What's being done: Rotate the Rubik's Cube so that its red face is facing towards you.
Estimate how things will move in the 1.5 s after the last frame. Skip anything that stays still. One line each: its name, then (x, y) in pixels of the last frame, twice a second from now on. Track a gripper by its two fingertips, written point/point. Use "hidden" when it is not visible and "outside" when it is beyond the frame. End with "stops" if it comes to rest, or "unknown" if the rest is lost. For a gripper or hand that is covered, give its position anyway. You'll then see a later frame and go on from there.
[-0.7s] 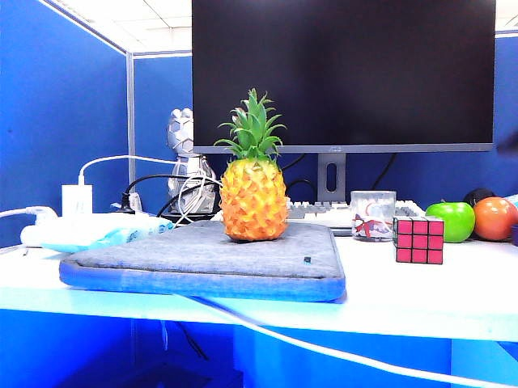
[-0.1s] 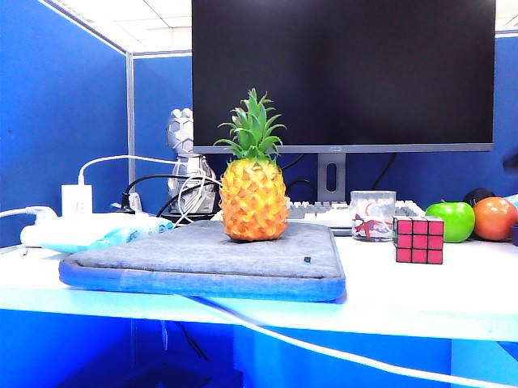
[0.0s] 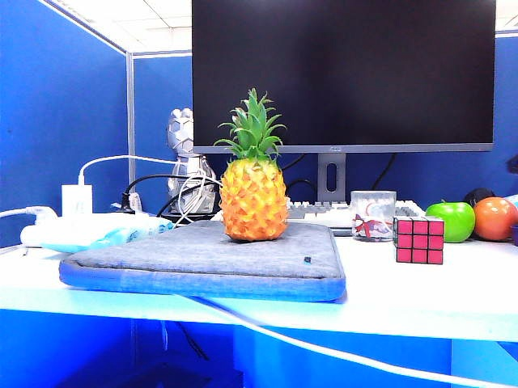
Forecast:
robot's left gripper: outside outside/(5, 157) outside/(3, 158) outside
robot's right gripper: (514, 162)/(516, 163) outside outside outside

